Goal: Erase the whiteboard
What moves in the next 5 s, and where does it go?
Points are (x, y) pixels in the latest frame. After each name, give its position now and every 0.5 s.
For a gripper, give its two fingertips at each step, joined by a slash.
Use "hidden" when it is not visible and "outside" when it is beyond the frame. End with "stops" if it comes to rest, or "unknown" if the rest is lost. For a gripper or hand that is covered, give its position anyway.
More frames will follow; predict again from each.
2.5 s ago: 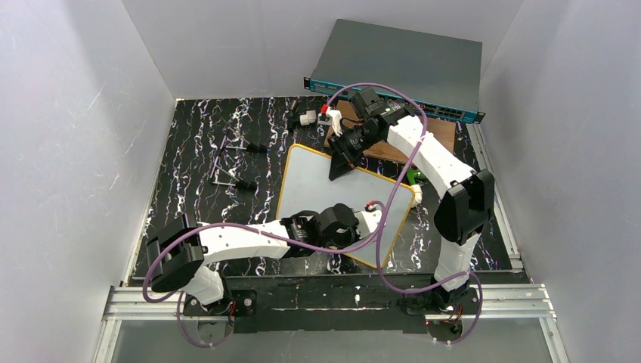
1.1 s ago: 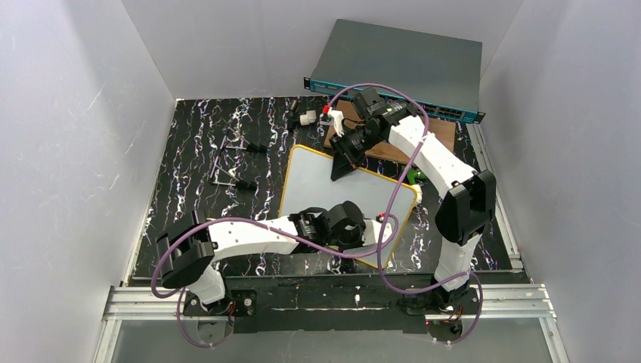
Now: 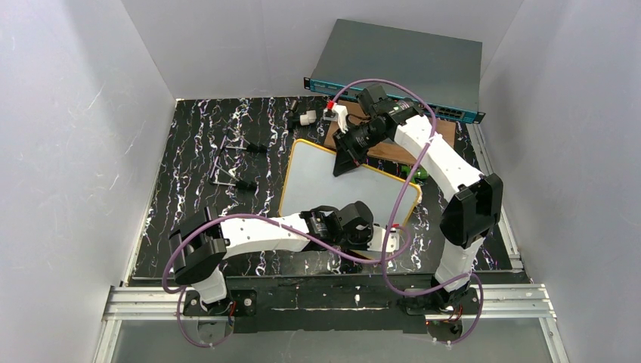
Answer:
yellow-framed whiteboard: (347, 201) (348, 195) (343, 198) (336, 199) (331, 197) (329, 194) (337, 192) (340, 193) (333, 193) (327, 194) (332, 195)
green bone-shaped eraser: hidden hidden hidden (330, 233) (317, 233) (312, 229) (321, 226) (329, 227) (328, 227) (327, 226) (336, 226)
robot's left gripper: (362, 232)/(362, 235) (363, 227)/(363, 230) (344, 230)/(346, 232) (326, 235)/(328, 237) (320, 236)/(323, 236) (312, 229)/(314, 229) (327, 227)/(329, 228) (352, 232)/(354, 233) (356, 231)/(359, 233) (326, 226)/(329, 227) (341, 228)/(344, 229)
robot's right gripper: (333, 174)/(334, 173) (336, 168)/(337, 167) (334, 170)/(334, 170) (333, 166)/(334, 166) (329, 163)/(330, 163) (330, 161)/(331, 161) (339, 159)/(340, 159) (339, 161)/(339, 161) (324, 163)/(325, 163) (325, 162)/(326, 162) (336, 161)/(337, 161)

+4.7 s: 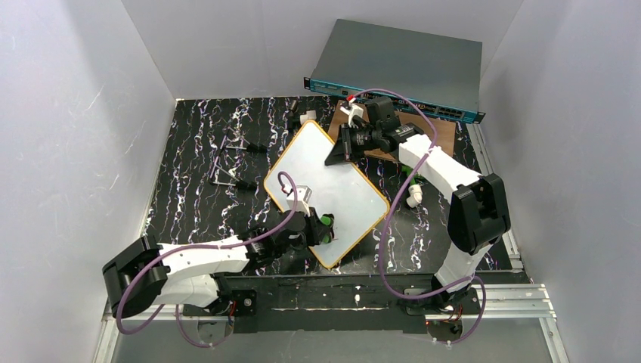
green bone-shaped eraser: (327, 226) (341, 226) (341, 230) (332, 232) (340, 241) hidden (319, 251) (310, 243) (321, 253) (310, 252) (315, 256)
robot's left gripper: (326, 226)/(328, 226) (342, 228)/(344, 229) (366, 243)/(368, 245) (330, 232)/(333, 233) (340, 243)/(342, 245) (336, 263)/(337, 266) (307, 244)/(310, 246) (310, 244)/(313, 246) (325, 263)/(328, 265) (305, 249)/(307, 250) (329, 272)/(330, 274)

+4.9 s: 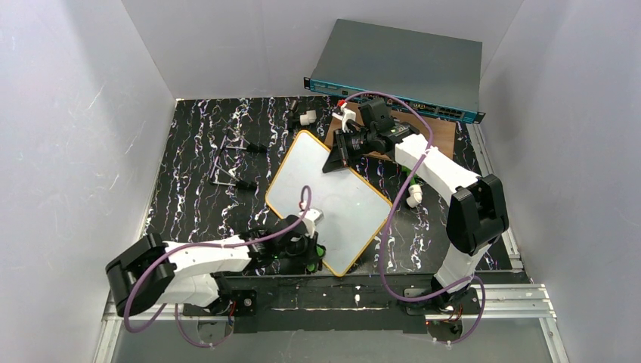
green bone-shaped eraser: (317, 257) (312, 253) (305, 244) (303, 245) (308, 239) hidden hidden (313, 245) (329, 252) (349, 261) (338, 248)
robot's left gripper: (316, 257)/(319, 259) (322, 265)/(324, 267) (306, 244)/(308, 245) (298, 245)/(300, 246) (305, 243)/(307, 245) (317, 253)/(319, 255) (331, 270)/(333, 272) (302, 242)/(305, 243) (319, 245)/(322, 246) (337, 253)/(340, 255) (350, 260)/(352, 263)

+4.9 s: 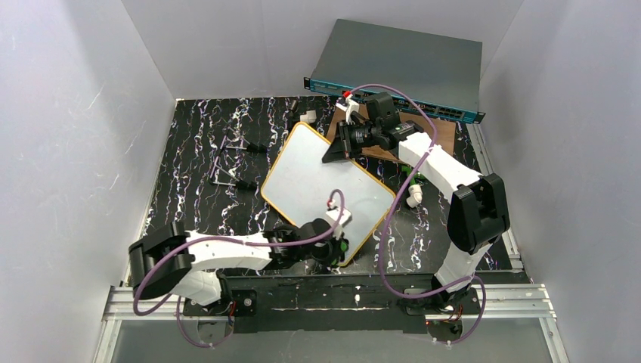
yellow-framed whiteboard: (327, 195) (326, 194) (333, 198) (335, 206) (355, 204) (376, 204) (387, 208) (391, 209) (390, 211) (384, 213) (379, 210)
green bone-shaped eraser: (342, 251) (322, 231) (339, 247) (308, 219) (291, 220) (295, 230) (295, 227) (295, 215) (292, 213) (292, 215) hidden
robot's left gripper: (338, 248)/(340, 250) (316, 229)/(319, 230) (340, 248)/(342, 250) (315, 218)/(318, 220) (287, 224)/(289, 224) (298, 228)/(302, 229) (292, 223)/(314, 227) (290, 208)/(314, 212) (293, 209)/(315, 213) (297, 215)/(315, 228) (302, 213)/(317, 228)
robot's right gripper: (322, 159)/(323, 159) (322, 158)/(322, 158) (328, 161)/(329, 161) (322, 174)/(323, 174) (345, 179)/(345, 178) (370, 179)/(370, 178) (377, 184)/(377, 183) (378, 185)/(379, 184) (378, 188)/(378, 187) (371, 190)/(372, 189) (368, 179)/(368, 179)

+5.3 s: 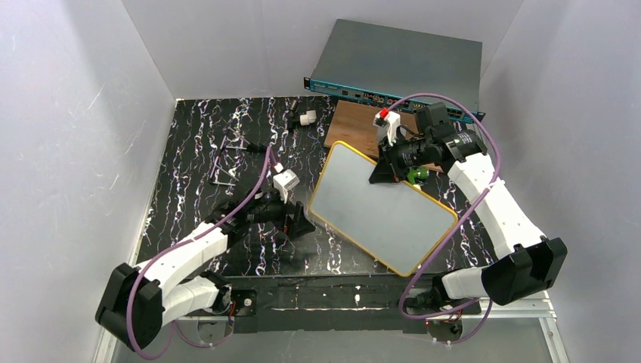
yellow-framed whiteboard: (379, 208) (374, 211) (369, 217) (357, 222) (311, 205) (271, 170) (256, 142) (248, 117) (239, 97) (230, 102) (227, 116)
robot's left gripper: (299, 211)/(315, 228) (295, 190)/(310, 206) (317, 200)/(319, 207) (310, 211)/(310, 213) (268, 200)/(269, 200) (247, 155)/(249, 155) (228, 114)/(230, 113) (225, 78)/(227, 77) (212, 70)/(214, 70) (203, 85)/(205, 85) (205, 113)/(207, 113)
robot's right gripper: (370, 178)/(371, 178) (361, 193)/(362, 192) (355, 193)/(356, 192) (356, 188)/(356, 172) (385, 173)/(387, 153) (383, 181)/(387, 164) (382, 182)/(386, 166) stops

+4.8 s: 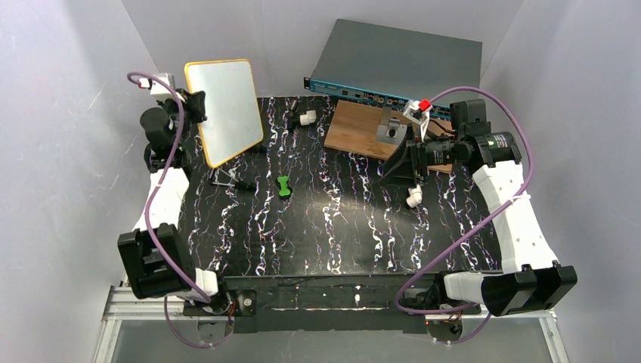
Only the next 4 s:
yellow-framed whiteboard: (225, 110) (228, 123) (223, 126) (220, 128) (220, 133) (213, 137) stops
robot's left gripper: (201, 92)/(202, 92) (207, 127)/(209, 127) (206, 142)/(208, 142) (205, 148)/(207, 148) (205, 166)/(212, 164) (194, 178)/(212, 171) (191, 179)/(220, 166) (195, 180)/(227, 173) (192, 187)/(227, 184)
robot's right gripper: (379, 180)/(382, 166) (379, 182)/(382, 168) (381, 187)/(383, 171) (380, 188)/(383, 172) (380, 188)/(382, 172) (381, 188)/(382, 171) (385, 188)/(393, 170) (413, 168)/(439, 153) (430, 162)/(462, 154)

